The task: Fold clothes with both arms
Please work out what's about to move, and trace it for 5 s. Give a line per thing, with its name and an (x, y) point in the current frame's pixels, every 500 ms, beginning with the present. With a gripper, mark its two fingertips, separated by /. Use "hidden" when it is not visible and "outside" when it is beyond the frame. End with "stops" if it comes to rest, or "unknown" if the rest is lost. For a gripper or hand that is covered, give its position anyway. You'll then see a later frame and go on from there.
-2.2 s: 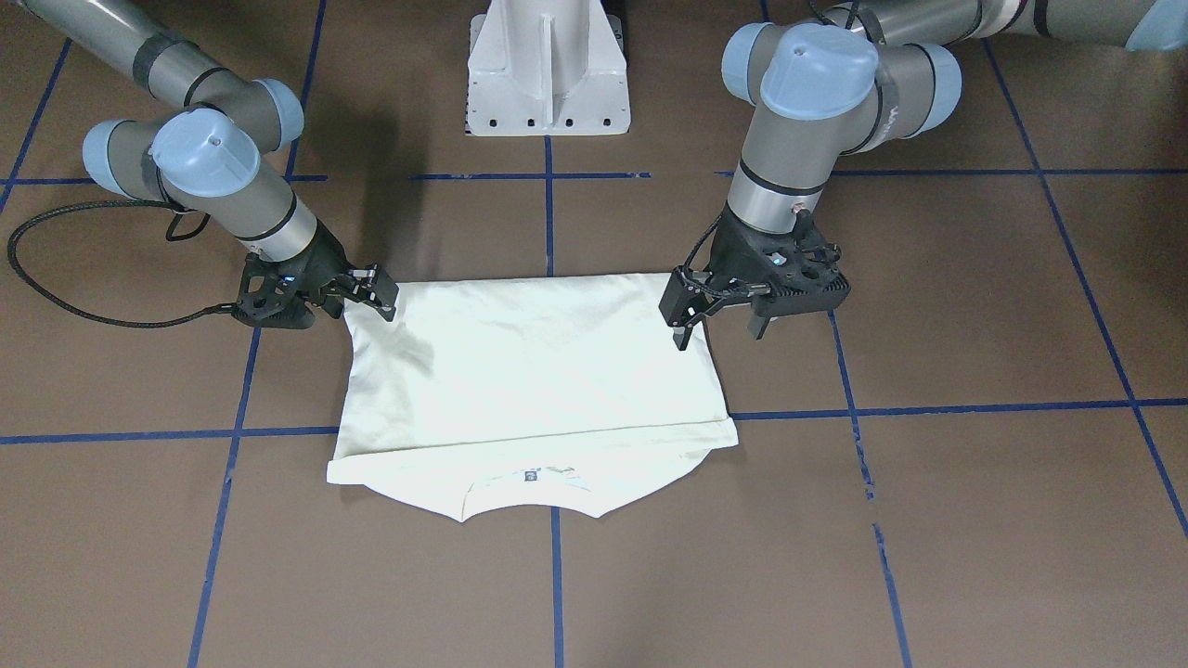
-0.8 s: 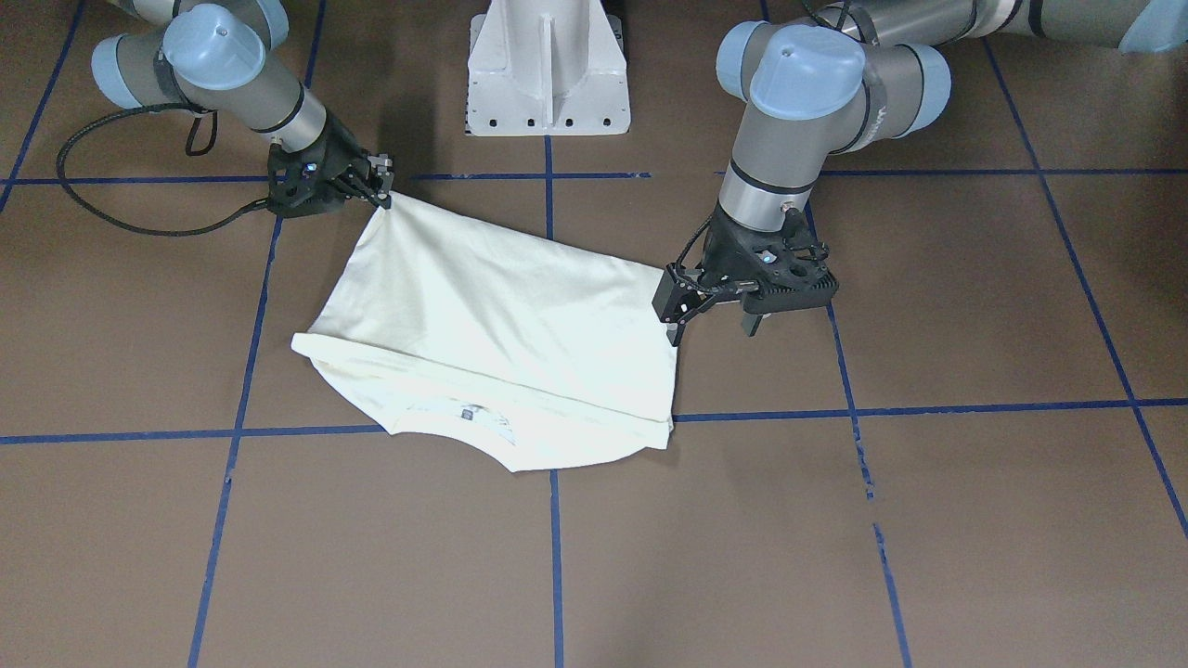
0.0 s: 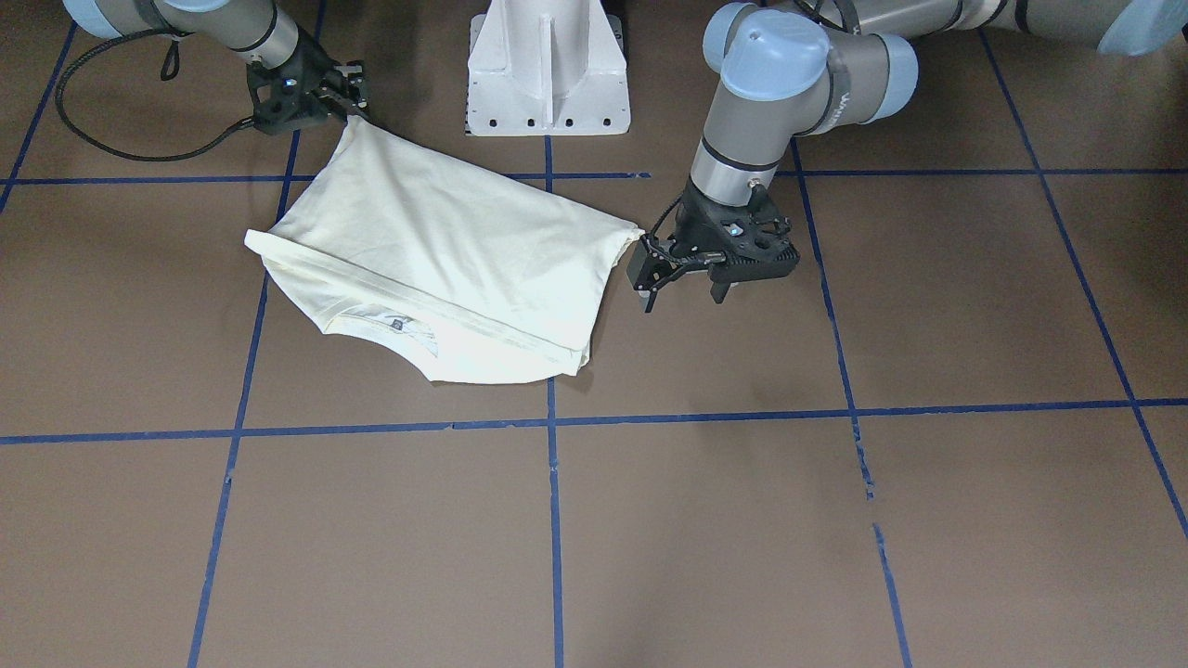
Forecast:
white T-shirt: (442, 263) (442, 263) (442, 263) (442, 263) (444, 265) (456, 273) (508, 311) (531, 340) (542, 363) (553, 386) (553, 386)
robot's left gripper: (711, 301)/(645, 308) (649, 223)/(596, 235) (637, 211)/(592, 223) (642, 224)/(600, 236) (630, 236)/(618, 240) (635, 254)/(633, 254) (680, 364)/(679, 365) (660, 487)/(658, 487) (670, 525)/(662, 527) (740, 518)/(684, 532) (780, 413)/(705, 421)
robot's right gripper: (369, 116)/(351, 121) (380, 135)/(327, 151) (379, 146)/(324, 163) (381, 149)/(326, 166) (381, 150)/(326, 167) (380, 153)/(325, 169) (374, 160)/(318, 176) (366, 176)/(310, 189) (372, 189)/(316, 202) (397, 213)/(337, 222) (476, 228)/(411, 232)

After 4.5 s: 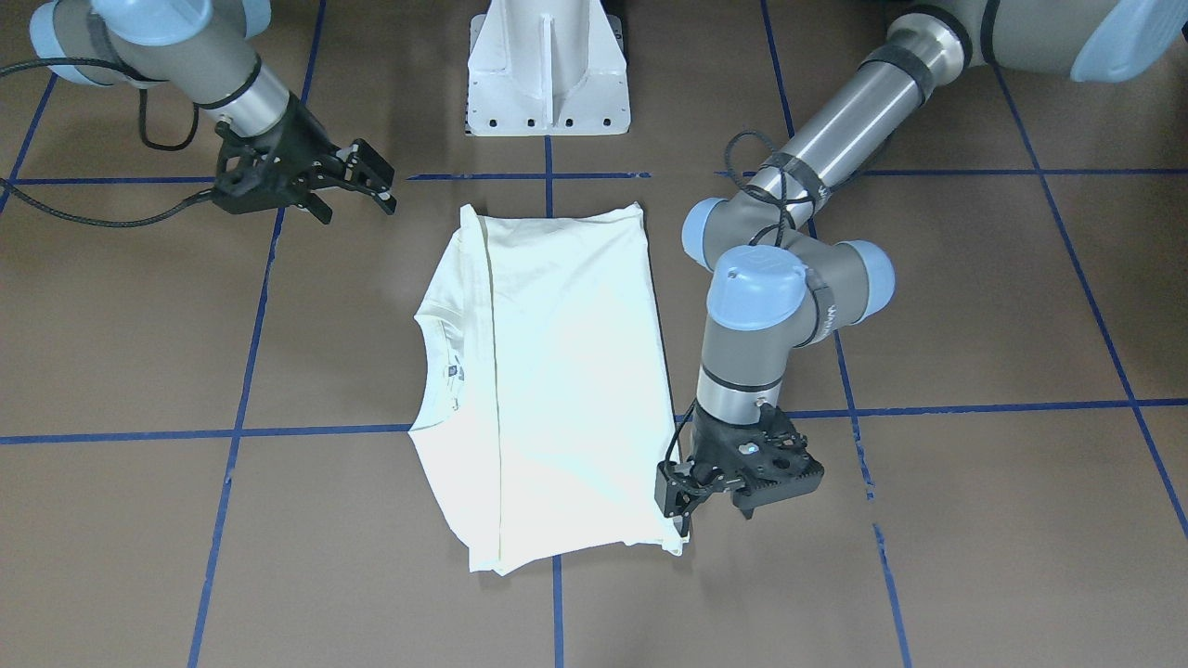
robot's left gripper: (739, 519)/(684, 533) (780, 415)/(704, 423) (783, 345)/(707, 348) (776, 340)/(701, 342) (773, 340)/(697, 342) (760, 333)/(686, 336) stops
robot's right gripper: (396, 212)/(337, 221) (475, 228)/(410, 232) (499, 237)/(437, 239) (493, 242)/(433, 243) (486, 247)/(426, 247) (474, 251)/(414, 250) (474, 251)/(414, 250) (474, 250)/(412, 250) (465, 254)/(404, 254) (434, 258)/(371, 258) (433, 260)/(367, 261)

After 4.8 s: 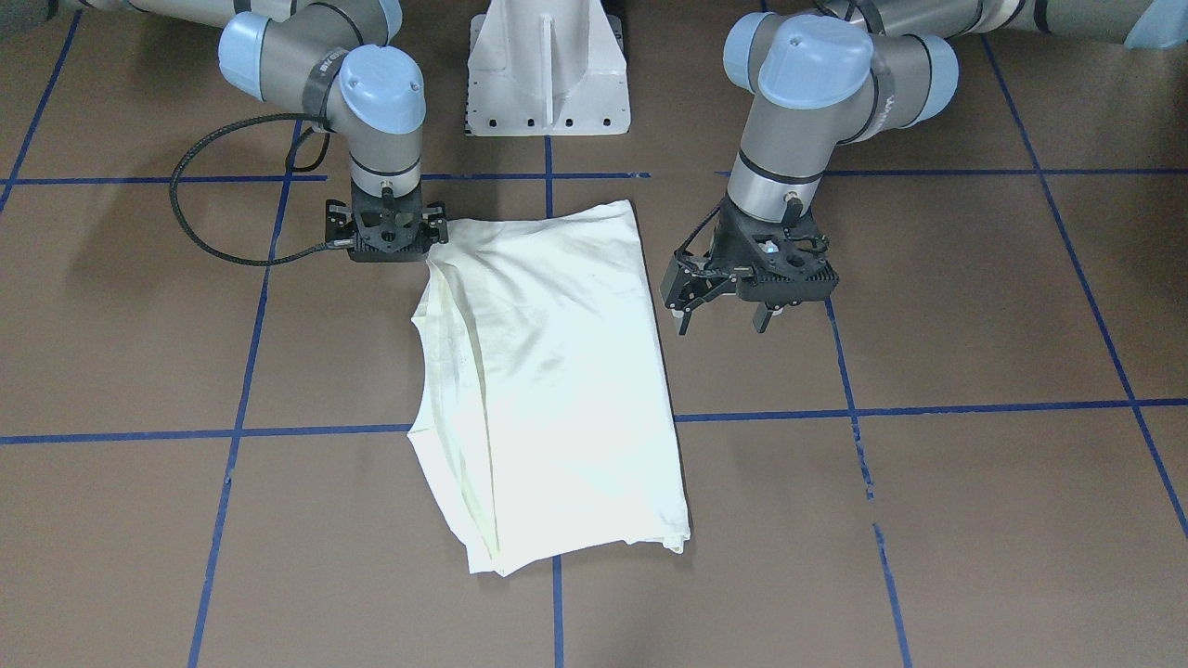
robot's left gripper: (754, 331)/(681, 333) (754, 331)/(682, 332) (756, 330)/(684, 331) (710, 272)/(655, 285) (655, 216)/(614, 244) (647, 201)/(609, 230) (641, 197)/(605, 222) (636, 199)/(603, 222) (639, 207)/(608, 230) (633, 211)/(610, 228) (620, 218)/(618, 219)
robot's right gripper: (424, 256)/(359, 257) (456, 285)/(388, 288) (479, 330)/(409, 335) (487, 290)/(417, 301) (486, 277)/(415, 287) (485, 276)/(413, 285) stops

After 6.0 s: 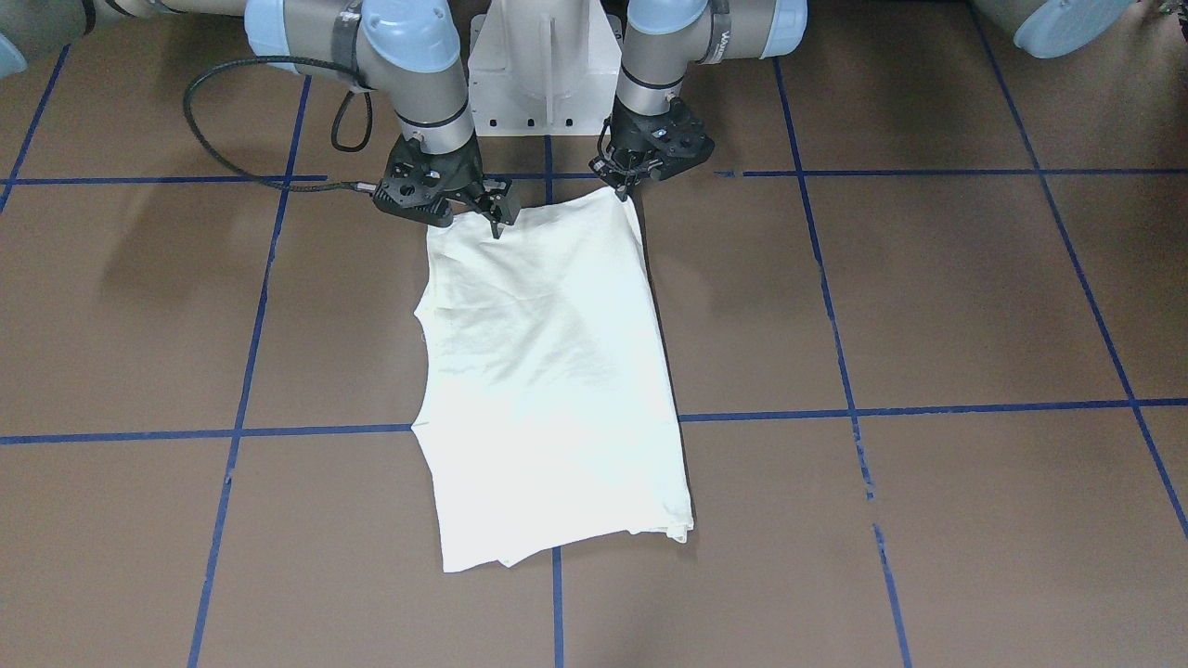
white T-shirt: (549, 380) (549, 380) (549, 380) (549, 380) (549, 380) (549, 380) (549, 378) (548, 375) (548, 366) (550, 349) (555, 331)
robot's left gripper: (623, 200)/(622, 200) (620, 198)/(619, 199) (619, 198)/(618, 199) (619, 198)/(617, 198) (619, 198)/(618, 199) (620, 198)/(619, 199) (621, 199)/(620, 199) (620, 199)/(619, 200) (619, 198)/(617, 199) (612, 172)/(611, 173) (604, 93)/(602, 93)
robot's right gripper: (497, 236)/(436, 220) (506, 231)/(455, 206) (495, 236)/(445, 210) (490, 239)/(441, 215) (488, 237)/(439, 212) (484, 241)/(436, 215) (481, 240)/(442, 220) (478, 236)/(456, 225) (474, 230)/(473, 229) (480, 210)/(479, 209) (477, 142)/(475, 141)

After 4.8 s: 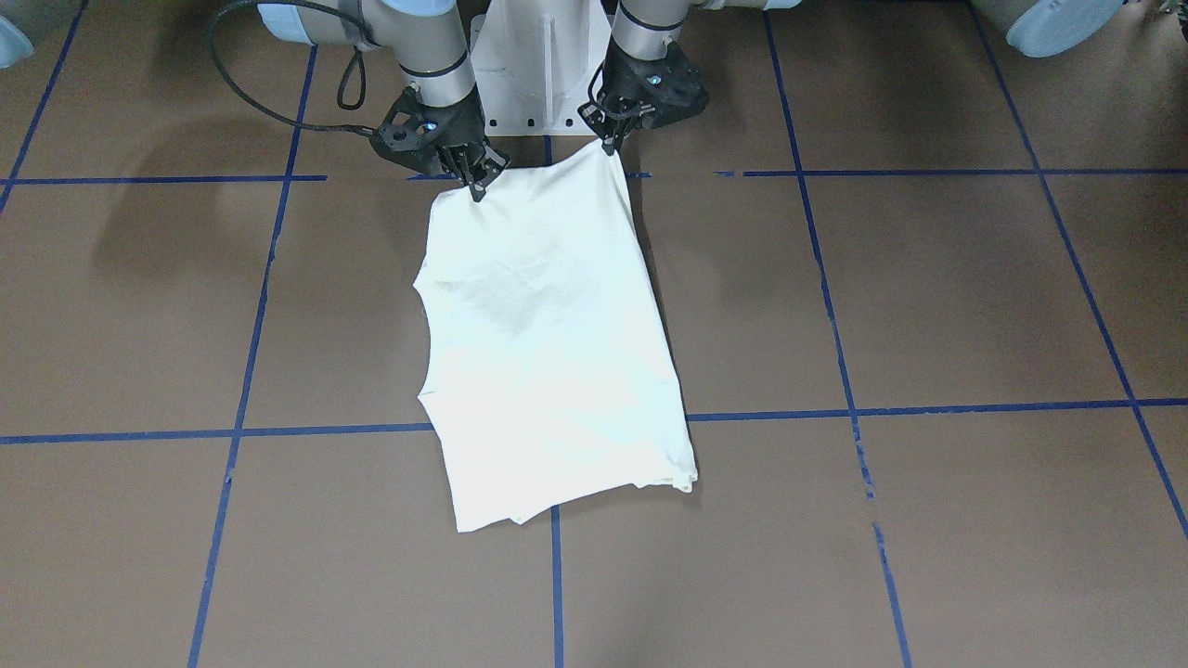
white T-shirt: (551, 340) (558, 321) (565, 302) (568, 320) (571, 347) (572, 356) (572, 356) (572, 356) (571, 351) (570, 343) (568, 336)
robot's left gripper: (607, 125)/(606, 125) (605, 90)/(604, 91) (640, 149)/(639, 149) (661, 281)/(659, 282) (708, 368)/(693, 374) (717, 362)/(658, 377) (684, 345)/(631, 348) (657, 326)/(607, 327) (639, 286)/(588, 283) (633, 246)/(583, 239) (611, 218)/(562, 209)
robot's right gripper: (479, 176)/(478, 176) (482, 135)/(480, 135) (497, 195)/(495, 194) (525, 339)/(523, 338) (513, 407)/(499, 400) (518, 428)/(457, 402) (462, 426)/(395, 403) (416, 422)/(345, 399) (408, 423)/(337, 400) (402, 419)/(331, 396) (398, 421)/(327, 397)

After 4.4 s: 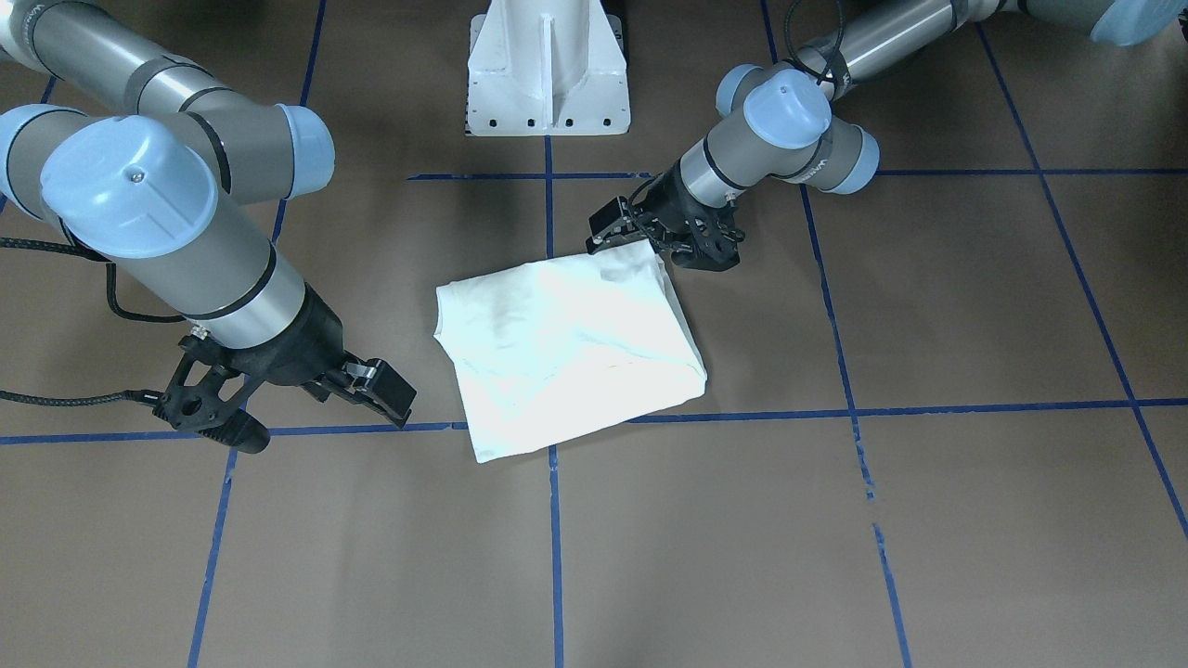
robot's left gripper: (639, 257)/(588, 251) (616, 225)/(567, 216) (630, 199)/(582, 187) (768, 230)/(711, 214) (1060, 311)/(975, 299) outside outside outside outside outside outside
robot's right gripper: (404, 420)/(333, 397) (399, 420)/(328, 397) (386, 420)/(315, 398) (260, 432)/(182, 421) (59, 431)/outside outside outside outside outside outside outside

